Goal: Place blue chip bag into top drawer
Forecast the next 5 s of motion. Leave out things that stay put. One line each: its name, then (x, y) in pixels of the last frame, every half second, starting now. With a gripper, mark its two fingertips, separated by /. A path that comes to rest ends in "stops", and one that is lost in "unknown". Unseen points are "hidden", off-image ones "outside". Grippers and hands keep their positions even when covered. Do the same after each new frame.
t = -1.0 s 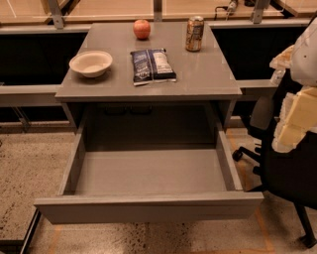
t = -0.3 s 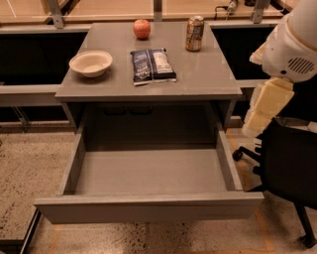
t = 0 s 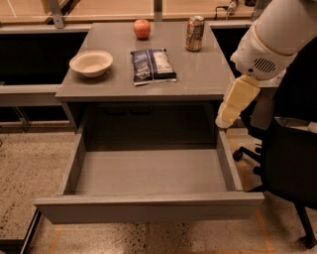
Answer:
robot gripper: (222, 123)/(233, 58) (217, 122)/(234, 62) (201, 108)/(222, 54) (184, 93)/(206, 45) (175, 85)/(198, 41) (166, 77)/(190, 38) (155, 73)/(179, 38) (147, 73)/(172, 42) (143, 76)/(167, 48) (143, 74)/(162, 52) (150, 70)/(161, 53)

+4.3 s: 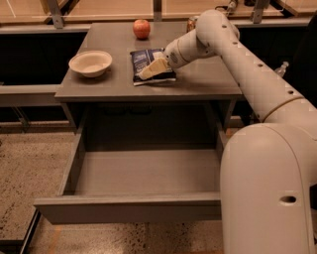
blue chip bag: (153, 66) (153, 64) (153, 61) (156, 57) (161, 48) (162, 54) (159, 74) (159, 109) (160, 144) (166, 158) (180, 175)
robot gripper: (141, 76)/(162, 51) (147, 72)/(162, 52) (154, 67)/(161, 54) (161, 62)/(163, 52) (169, 53)/(172, 42) (170, 59)/(172, 48) (167, 79)/(170, 67) (168, 113)/(171, 101) (169, 146)/(171, 134) (174, 161)/(177, 149) (173, 170)/(179, 156)

